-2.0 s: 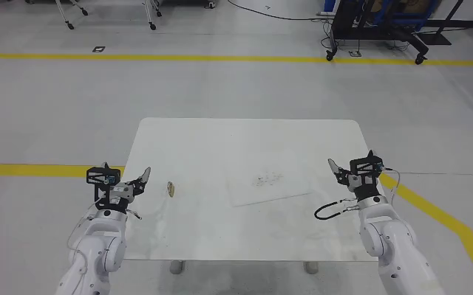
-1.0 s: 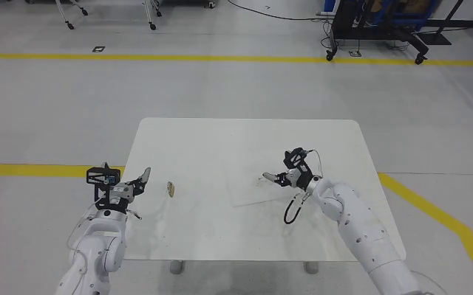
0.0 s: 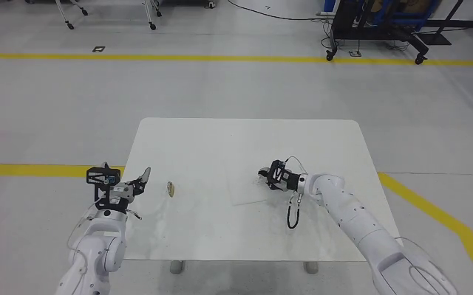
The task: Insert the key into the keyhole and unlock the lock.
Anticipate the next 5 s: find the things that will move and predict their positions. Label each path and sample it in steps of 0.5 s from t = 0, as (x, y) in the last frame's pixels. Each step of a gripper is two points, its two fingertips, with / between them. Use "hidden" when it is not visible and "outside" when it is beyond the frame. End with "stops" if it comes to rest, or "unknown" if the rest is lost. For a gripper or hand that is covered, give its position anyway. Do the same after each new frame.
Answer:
small silver key: (262, 176) (262, 176) (263, 175) (263, 175) (263, 175) (263, 175) (263, 173) (263, 169) (262, 162) (255, 154) (250, 153)
robot's left gripper: (106, 164)/(154, 170) (106, 164)/(154, 170) (106, 164)/(154, 170) (206, 140)/(236, 170) (234, 151)/(256, 181) (230, 157)/(251, 186) (215, 125)/(245, 152) (192, 114)/(230, 135) (174, 122)/(211, 135) (216, 142)/(225, 146) (228, 154)/(234, 159)
robot's right gripper: (258, 174)/(258, 173) (259, 171)/(259, 171) (260, 172)/(260, 172) (260, 172)/(260, 172) (260, 172)/(260, 172) (260, 172)/(260, 172) (260, 172)/(260, 172) (261, 162)/(261, 162) (262, 154)/(263, 154) (252, 151)/(252, 151) (256, 144)/(256, 144)

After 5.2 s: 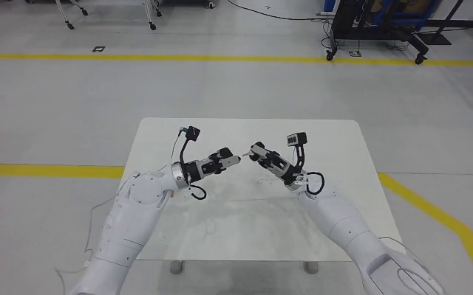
small silver key: (248, 153) (243, 155) (241, 155) (239, 154) (235, 152) (238, 162) (241, 170) (243, 175) (244, 176) (249, 171) (255, 166)
robot's left gripper: (232, 155)/(238, 160) (241, 157)/(244, 158) (241, 156)/(243, 157) (240, 155)/(240, 155) (234, 149)/(235, 149) (239, 160)/(239, 160) (242, 168)/(242, 168) (245, 175)/(245, 175) (244, 176)/(244, 176) (244, 177)/(245, 177) (232, 163)/(238, 167)
robot's right gripper: (252, 146)/(251, 146) (246, 147)/(245, 147) (243, 150)/(243, 150) (243, 150)/(242, 150) (254, 151)/(241, 154) (248, 168)/(243, 163) (251, 175)/(249, 172) (249, 176)/(248, 173) (247, 178)/(246, 176) stops

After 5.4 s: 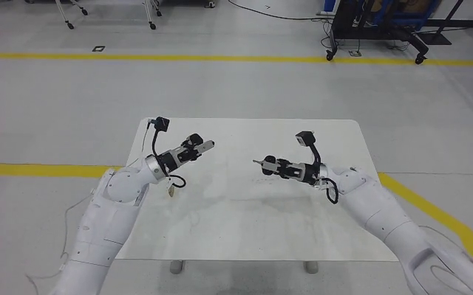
small silver key: (259, 162) (259, 162) (259, 162) (259, 162) (259, 162) (259, 162) (259, 162) (259, 162) (251, 159) (239, 155) (235, 151)
brass padlock: (171, 189) (171, 189) (171, 189) (171, 189) (171, 189) (171, 189) (177, 186) (187, 170) (198, 170) (205, 160) (222, 166)
robot's left gripper: (202, 140)/(213, 145) (159, 139)/(186, 155) (153, 189)/(184, 213) (160, 188)/(180, 199) (164, 189)/(177, 193) (167, 185)/(177, 187) (173, 187)/(173, 187) (185, 168)/(185, 168) (197, 166)/(197, 166) (204, 158)/(204, 158) (227, 166)/(227, 165)
robot's right gripper: (261, 164)/(261, 164) (261, 164)/(261, 164) (261, 164)/(261, 164) (261, 164)/(261, 164) (261, 164)/(261, 164) (261, 164)/(261, 164) (261, 164)/(261, 164) (261, 164)/(261, 164) (253, 162)/(253, 162) (242, 157)/(242, 157) (232, 159)/(232, 159)

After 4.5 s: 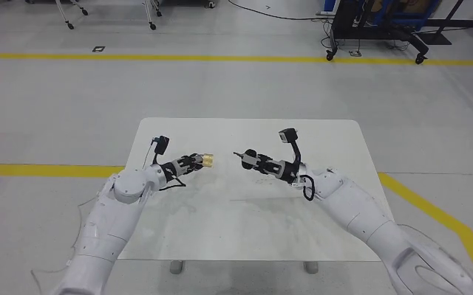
small silver key: (239, 155) (235, 151) (234, 148) (234, 147) (234, 146) (235, 148) (236, 150) (237, 152) (236, 156) stops
brass padlock: (205, 160) (222, 166) (225, 165) (222, 165) (221, 163) (223, 156) (225, 149) stops
robot's left gripper: (204, 158)/(204, 158) (227, 166)/(227, 165) (228, 166)/(228, 165) (228, 162)/(228, 161) (225, 151)/(225, 150) (229, 139)/(229, 138) (231, 139)/(231, 139) (229, 139)/(229, 139) (229, 140)/(229, 140) stops
robot's right gripper: (242, 157)/(242, 157) (232, 159)/(232, 159) (238, 146)/(238, 146) (236, 148)/(236, 148) (235, 146)/(235, 146) (243, 142)/(243, 142) (241, 145)/(241, 145) (239, 154)/(239, 154) (236, 157)/(236, 157) (238, 154)/(238, 155) (232, 157)/(232, 157)

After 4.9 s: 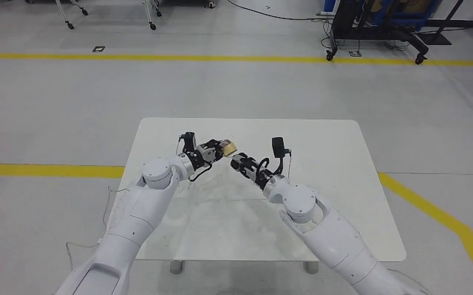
small silver key: (233, 156) (237, 149) (243, 149) (241, 150) (242, 148) (242, 146) (241, 148) (240, 151) stops
robot's right gripper: (234, 156)/(234, 156) (240, 148)/(240, 148) (246, 149)/(246, 149) (242, 149)/(242, 150) (246, 147)/(246, 147) (243, 147)/(243, 147) (243, 149)/(243, 149) (241, 153)/(241, 153) (239, 151)/(240, 151) (240, 152)/(240, 153) (235, 156)/(235, 156)

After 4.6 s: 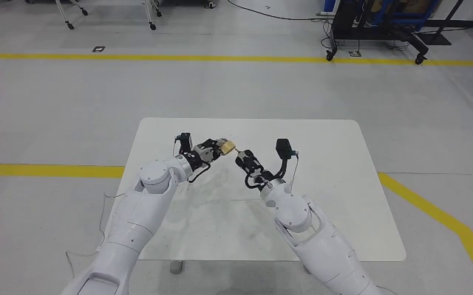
brass padlock: (226, 146) (226, 146) (226, 147) (226, 147) (226, 148) (226, 149) (226, 150) (227, 154) stops
robot's left gripper: (228, 141)/(228, 140) (229, 141)/(229, 141) (228, 141)/(228, 141) (228, 141)/(228, 141) (229, 143)/(229, 142) (229, 143)/(229, 143) (230, 145)/(229, 145) (231, 150)/(231, 150) (234, 152)/(234, 152) (233, 151)/(233, 151) (235, 154)/(235, 154)

